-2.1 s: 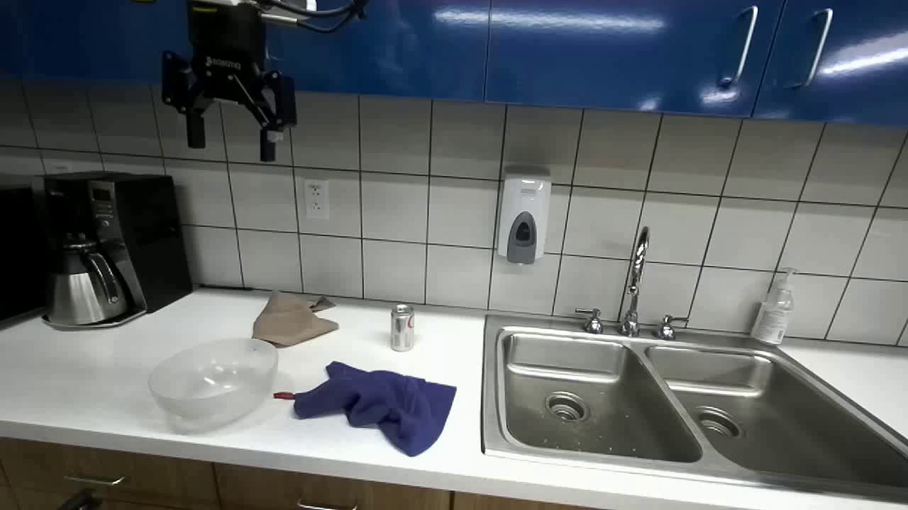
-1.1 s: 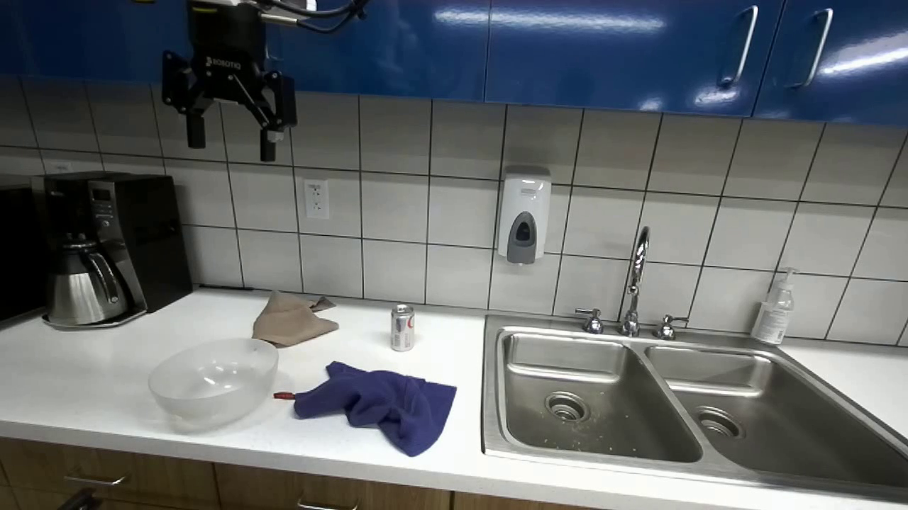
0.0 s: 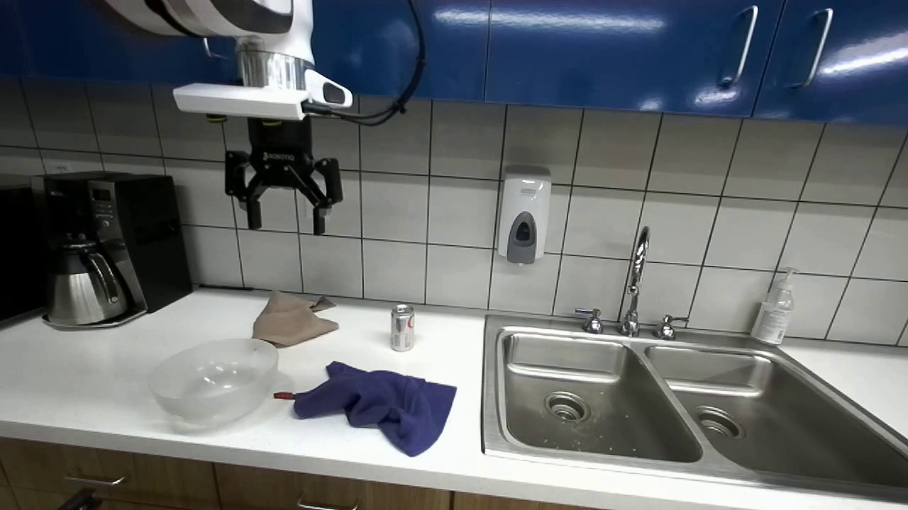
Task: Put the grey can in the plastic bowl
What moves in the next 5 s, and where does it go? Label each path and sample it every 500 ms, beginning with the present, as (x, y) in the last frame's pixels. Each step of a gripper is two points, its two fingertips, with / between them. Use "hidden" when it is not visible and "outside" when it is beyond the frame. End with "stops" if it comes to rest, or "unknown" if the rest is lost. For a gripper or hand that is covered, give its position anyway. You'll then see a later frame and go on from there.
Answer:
gripper: (319, 232)/(259, 229) (342, 276)/(286, 275) (363, 305)/(313, 303) (385, 312)/(341, 311) (399, 316)/(359, 315) (408, 311)/(372, 309) (417, 311)/(383, 309) (419, 318)/(386, 315) (418, 327)/(386, 324) (418, 329)/(387, 327) (415, 330)/(393, 329)

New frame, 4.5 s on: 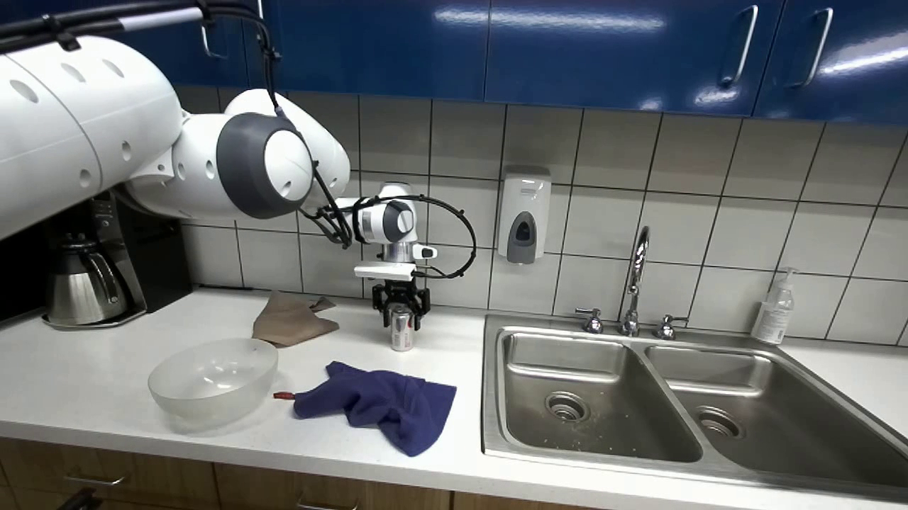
grey soda can: (403, 327) (401, 315) (398, 302) (393, 289) (378, 303) (355, 314) (318, 322) (288, 322) (261, 330) (233, 338) (231, 356)
gripper: (417, 330)/(388, 327) (415, 330)/(393, 328) (411, 303)/(389, 299) (405, 292)/(383, 288) (393, 308)/(370, 304) (372, 318)/(346, 313) (335, 326)/(305, 322) (307, 325)/(274, 321) (280, 317)/(246, 315) (253, 335)/(217, 336) (250, 355)/(215, 360)

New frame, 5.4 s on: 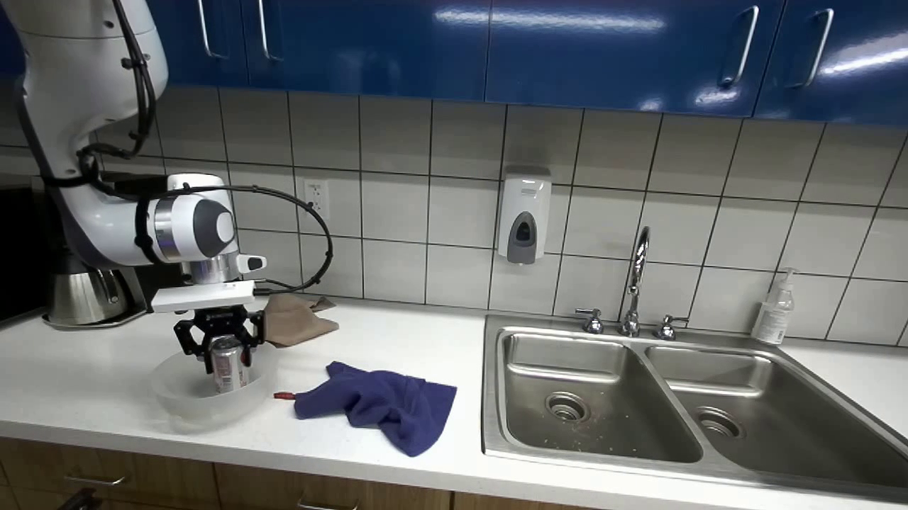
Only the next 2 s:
gripper: (248, 364)/(213, 371) (253, 362)/(214, 370) (263, 355)/(212, 366) (247, 333)/(192, 343) (215, 304)/(151, 312)

